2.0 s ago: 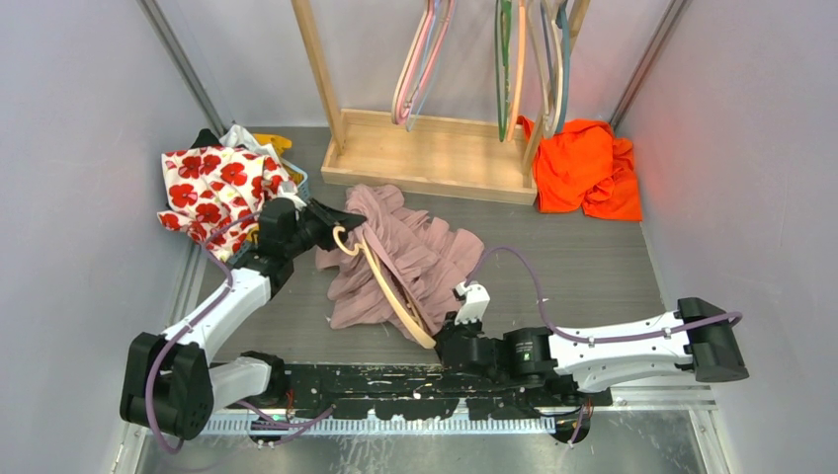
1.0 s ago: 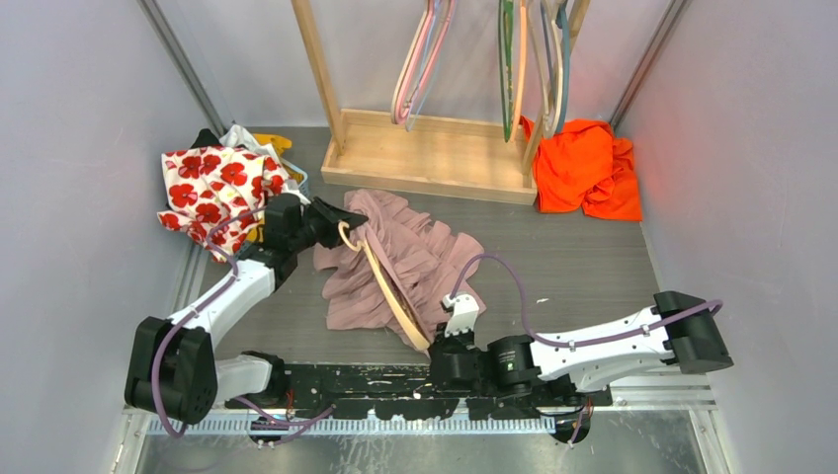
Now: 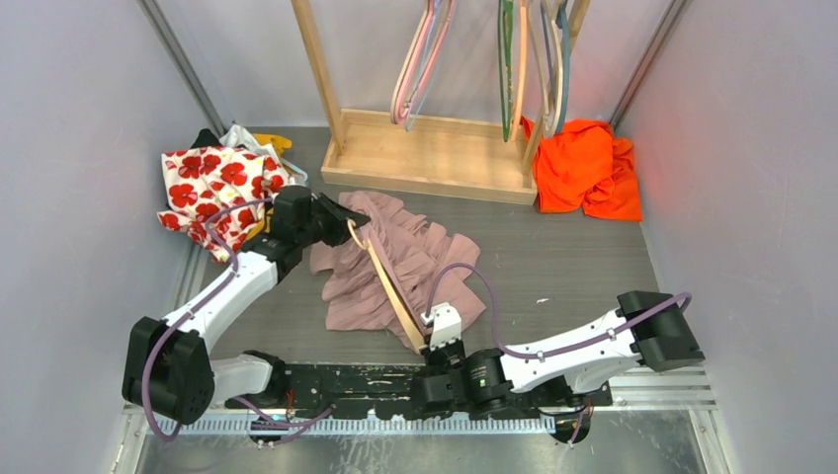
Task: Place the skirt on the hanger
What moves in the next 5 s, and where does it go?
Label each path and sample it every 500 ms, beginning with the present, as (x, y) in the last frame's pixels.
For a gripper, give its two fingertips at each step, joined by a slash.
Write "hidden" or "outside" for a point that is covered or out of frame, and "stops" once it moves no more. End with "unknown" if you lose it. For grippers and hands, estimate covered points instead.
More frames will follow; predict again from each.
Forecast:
pink ruffled skirt: (395, 268) (399, 260) (399, 259) (401, 263) (407, 270) (411, 270) (414, 270) (412, 269) (409, 279) (409, 297) (411, 308)
light wooden hanger: (390, 285) (397, 280) (398, 280) (398, 283) (402, 285) (408, 287) (414, 284) (408, 282) (411, 301) (426, 338) (441, 357)
robot's left gripper: (361, 219)/(363, 216) (368, 213)/(370, 210) (371, 206)/(375, 203) (374, 213)/(377, 210) (384, 213)/(386, 210) (390, 209)/(391, 206) (399, 208)/(400, 205) (390, 204)/(391, 201) (387, 204)/(388, 202) (397, 199)/(399, 198) (376, 175)/(378, 174)
robot's right gripper: (432, 354)/(433, 354) (437, 350)/(438, 350) (433, 353)/(434, 353) (428, 361)/(429, 361) (430, 364)/(431, 364) (433, 363)/(434, 363) (433, 367)/(434, 366) (435, 366)/(436, 365) (422, 370)/(423, 369) (418, 373)/(419, 372) (432, 392)/(433, 391)

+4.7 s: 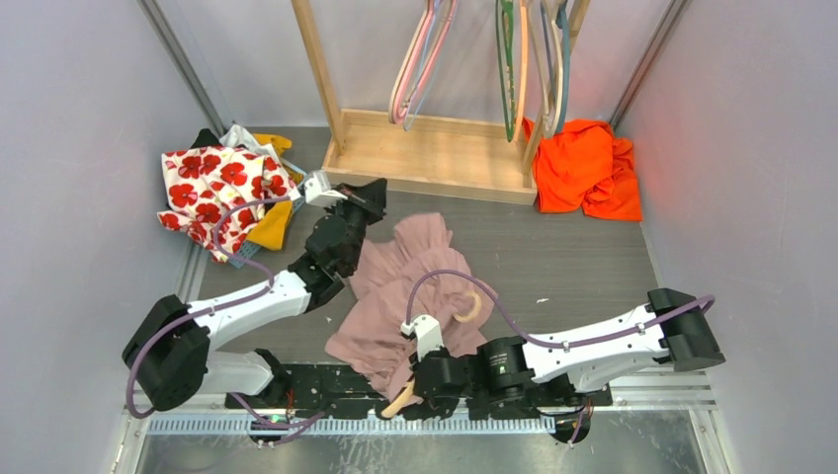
pink ruffled skirt: (409, 304) (413, 310) (418, 309) (418, 297) (419, 292) (420, 288) (420, 288) (417, 290) (398, 297) (386, 302) (388, 299)
light wooden hanger: (431, 351) (444, 356) (449, 349) (449, 344) (448, 338) (448, 329) (449, 329) (445, 326) (430, 310) (421, 298) (421, 291)
robot's left gripper: (382, 179)/(383, 179) (398, 172)/(402, 171) (420, 313)/(436, 317) (408, 360)/(437, 374) (413, 364)/(422, 368) (412, 358)/(413, 358) (414, 357)/(415, 358) (414, 357)/(414, 357) (418, 358)/(418, 358) (425, 359)/(426, 360) (442, 363)/(443, 364)
robot's right gripper: (416, 388)/(417, 387) (446, 392)/(447, 391) (449, 382)/(450, 382) (453, 371)/(453, 370) (449, 364)/(450, 363) (438, 352)/(458, 345) (440, 348)/(456, 344) (441, 353)/(454, 349) (447, 339)/(449, 338) (452, 321)/(454, 321) (449, 313)/(451, 313)

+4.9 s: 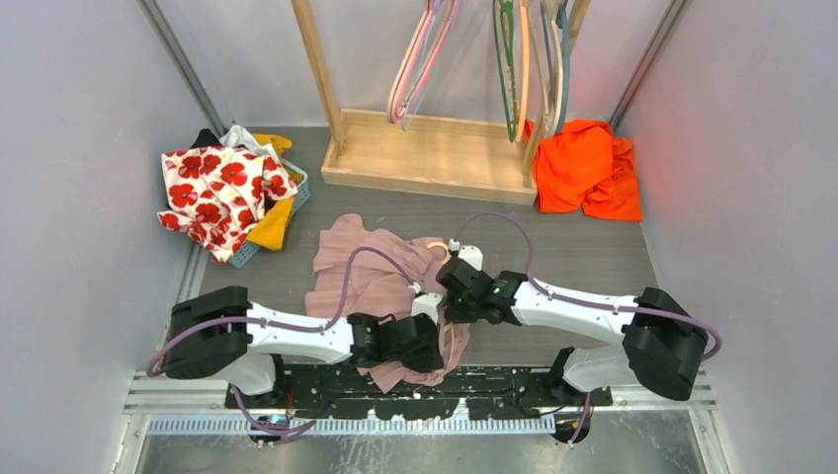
pink ruffled skirt: (388, 300) (389, 293) (390, 291) (389, 289) (391, 288) (401, 286) (408, 285) (404, 291) (406, 283) (403, 303) (405, 304)
light wooden hanger: (420, 292) (422, 288) (424, 287) (423, 286) (424, 285) (427, 279) (425, 266) (412, 266) (418, 263) (416, 271) (419, 273)
robot's left gripper: (439, 363)/(440, 364) (445, 363)/(445, 364) (445, 364)/(445, 364) (444, 361)/(444, 362) (451, 355)/(452, 355) (471, 353)/(472, 354) (475, 337)/(476, 338) (462, 311)/(462, 311) (438, 299)/(444, 301) (419, 292)/(430, 294) (443, 297)/(453, 299)
robot's right gripper: (449, 314)/(451, 314) (450, 308)/(452, 308) (451, 305)/(453, 305) (448, 305)/(450, 305) (447, 304)/(448, 304) (455, 301)/(456, 301) (451, 296)/(453, 297) (446, 294)/(447, 294) (444, 302)/(446, 302) (446, 301)/(466, 301) (455, 283)/(475, 282)

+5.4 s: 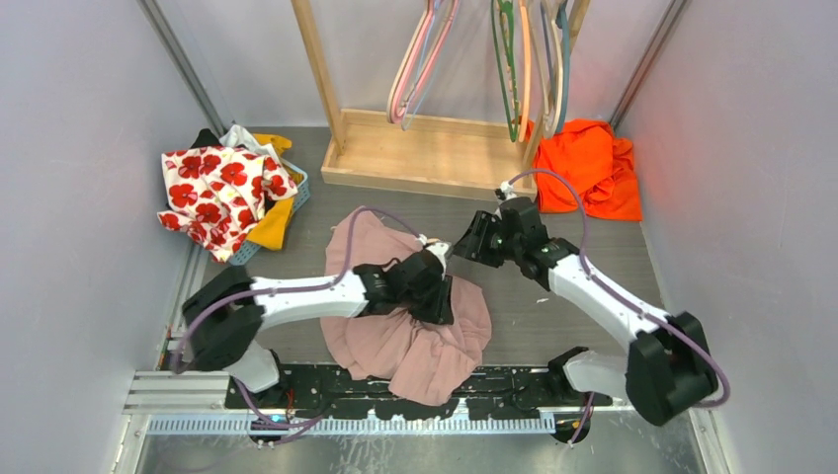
pink ruffled skirt: (405, 306) (404, 308) (402, 310) (402, 310) (401, 310) (402, 308) (411, 307) (428, 314) (440, 320) (441, 321) (429, 311)
light wooden hanger: (420, 275) (420, 276) (420, 277) (420, 278) (420, 278) (424, 275) (438, 275) (457, 288) (469, 298) (473, 302) (468, 294)
robot's left gripper: (444, 318)/(452, 320) (416, 283)/(427, 284) (401, 289)/(411, 290) (399, 292)/(408, 292) (399, 292)/(407, 293) (399, 292)/(408, 293) (377, 259)/(392, 257) (398, 232)/(428, 221) (400, 245)/(430, 230) (404, 240)/(404, 239) (371, 230)/(371, 230)
robot's right gripper: (452, 251)/(466, 256) (436, 246)/(447, 251) (432, 239)/(439, 243) (431, 243)/(439, 247) (427, 243)/(431, 245) (423, 240)/(424, 241) (452, 223)/(453, 223) (471, 244)/(472, 244) (463, 251)/(465, 251) (467, 254)/(468, 254) (474, 251)/(475, 251)

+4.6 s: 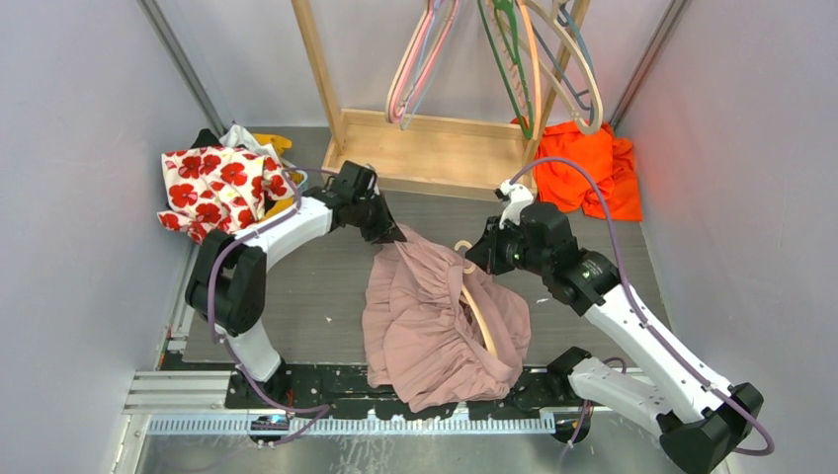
pink ruffled skirt: (441, 321) (427, 309) (424, 310) (426, 308) (427, 314) (427, 309) (427, 309) (427, 309) (427, 308) (427, 306) (433, 322)
light wooden hanger: (474, 302) (467, 292) (465, 288) (459, 281) (456, 276) (456, 276) (456, 276) (456, 276) (456, 275) stops
robot's left gripper: (402, 239)/(403, 239) (370, 229)/(370, 229) (362, 235)/(362, 234) (340, 244)/(349, 240) (418, 285)/(434, 295) (451, 298)/(463, 319) (461, 314)/(470, 334) (465, 329)/(467, 335) (472, 325)/(472, 326) (467, 289)/(467, 290) (448, 265)/(462, 279)
robot's right gripper: (468, 254)/(469, 254) (473, 251)/(475, 250) (471, 246)/(472, 245) (463, 238)/(464, 238) stops

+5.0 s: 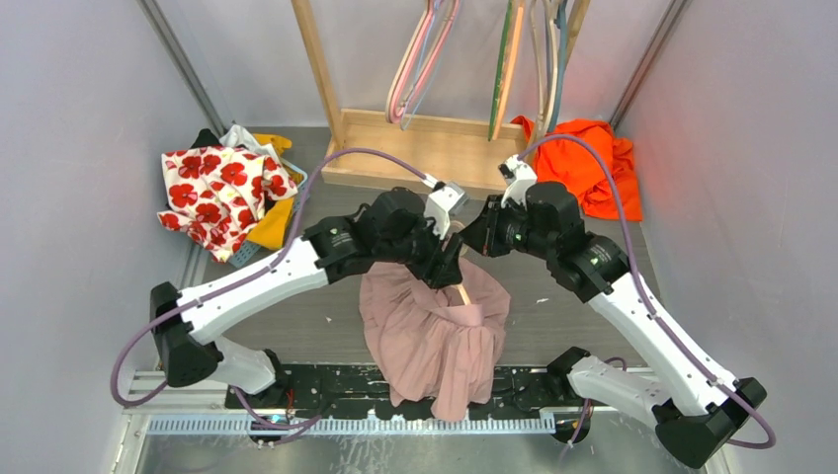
pink ruffled skirt: (433, 322) (440, 312) (440, 314) (446, 309) (444, 313) (453, 323) (447, 313) (441, 320) (423, 306) (414, 301) (426, 275)
light wooden hanger: (453, 270) (454, 261) (460, 266) (466, 266) (467, 269) (473, 276) (469, 274) (464, 271) (439, 259) (421, 260) (418, 234)
robot's left gripper: (446, 263)/(461, 277) (391, 207)/(419, 222) (366, 222)/(394, 229) (354, 240)/(368, 242) (338, 224)/(373, 237) (360, 232)/(365, 234) (337, 226)/(338, 226) (318, 214)/(353, 218) (349, 217)/(378, 210) (332, 219)/(365, 195) (333, 221)/(362, 189)
robot's right gripper: (459, 235)/(461, 235) (458, 221)/(459, 221) (460, 225)/(461, 224) (469, 224)/(470, 224) (467, 228)/(468, 227) (467, 233)/(467, 232) (468, 232)/(469, 231) (461, 230)/(462, 229) (431, 220)/(432, 219) (402, 226)/(403, 224) (399, 202)/(400, 201)

